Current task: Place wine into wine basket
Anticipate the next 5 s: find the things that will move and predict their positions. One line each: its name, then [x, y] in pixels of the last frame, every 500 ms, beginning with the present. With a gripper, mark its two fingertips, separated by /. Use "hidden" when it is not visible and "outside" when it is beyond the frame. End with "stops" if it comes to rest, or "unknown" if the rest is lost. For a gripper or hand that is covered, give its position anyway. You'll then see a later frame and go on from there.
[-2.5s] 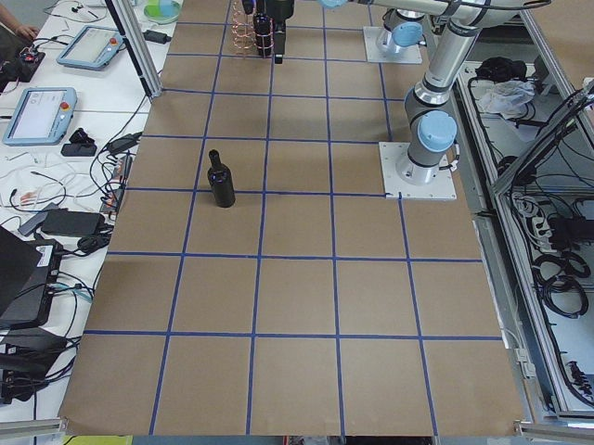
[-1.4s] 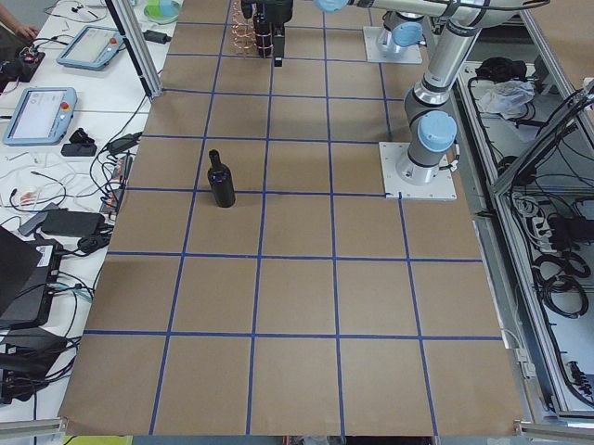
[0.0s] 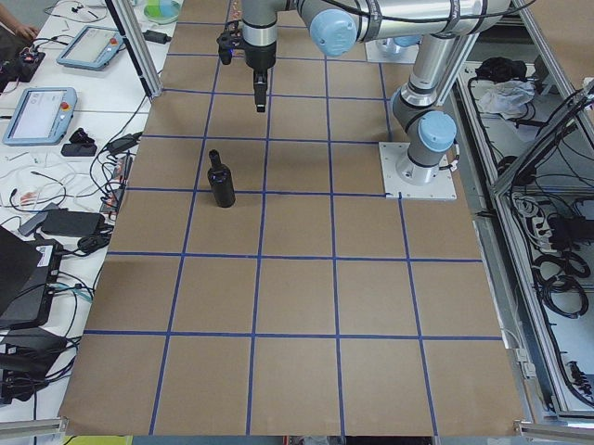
dark wine bottle: [221, 182] [221, 182] [221, 182] [221, 182] [221, 182] [221, 182] [221, 182] [221, 175] [222, 165] [229, 147] [246, 116]
robot's left gripper: [262, 111]/[262, 89] [231, 132]/[234, 110] [212, 155]/[214, 132] [209, 166]/[211, 142] [215, 171]/[216, 148] [214, 172]/[216, 151] [214, 172]/[215, 154] [216, 172]/[216, 161] [217, 164]/[217, 155] [224, 130]/[224, 123] [243, 100]/[243, 93]

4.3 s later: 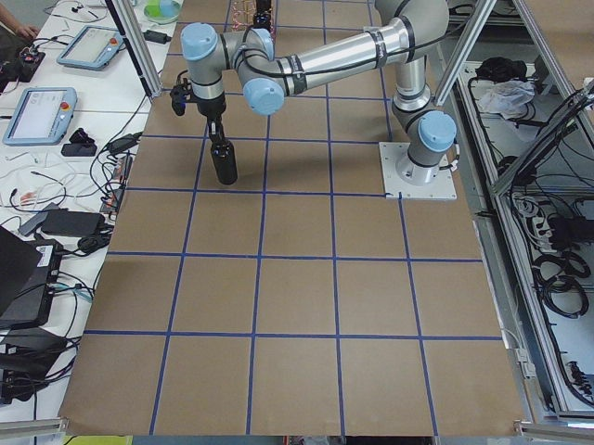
dark wine bottle: [223, 158] [240, 127] [258, 102] [276, 89] [290, 80] [293, 79] stops
robot's left gripper: [220, 144]/[219, 136] [237, 110]/[237, 103] [254, 83]/[254, 77] [275, 69]/[276, 63] [287, 66]/[288, 60] [290, 65]/[292, 59] [291, 63]/[292, 57] [291, 66]/[292, 60] [292, 66]/[293, 60] [292, 66]/[293, 61] [291, 67]/[294, 55]

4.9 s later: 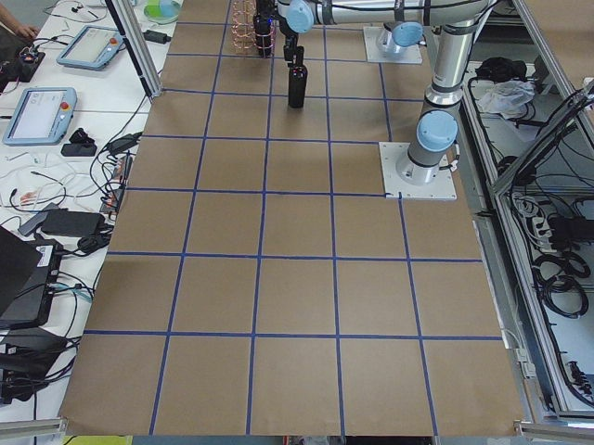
robot's left gripper: [291, 67]/[294, 57] [289, 61]/[293, 45] [278, 49]/[280, 32] [264, 64]/[265, 45] [272, 79]/[270, 61] [276, 76]/[274, 58] [281, 79]/[280, 60] [283, 81]/[282, 63] [283, 80]/[282, 62] [283, 75]/[283, 58] [283, 71]/[283, 54]
robot's right gripper: outside outside outside [273, 1]/outside [277, 43]/[281, 28] [289, 60]/[291, 45] [296, 61]/[297, 49] [296, 57]/[297, 52] [293, 48]/[294, 43] [296, 10]/[296, 5] outside

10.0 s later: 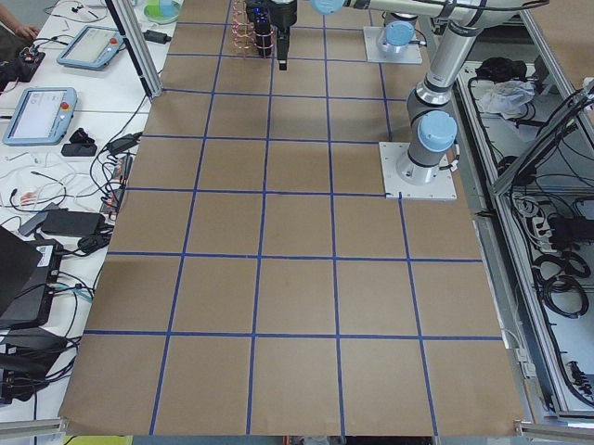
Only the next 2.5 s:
robot's left gripper: [283, 70]/[285, 54] [283, 71]/[284, 54] [283, 71]/[284, 54] [282, 70]/[284, 53] [284, 63]/[285, 45] [286, 59]/[287, 40]

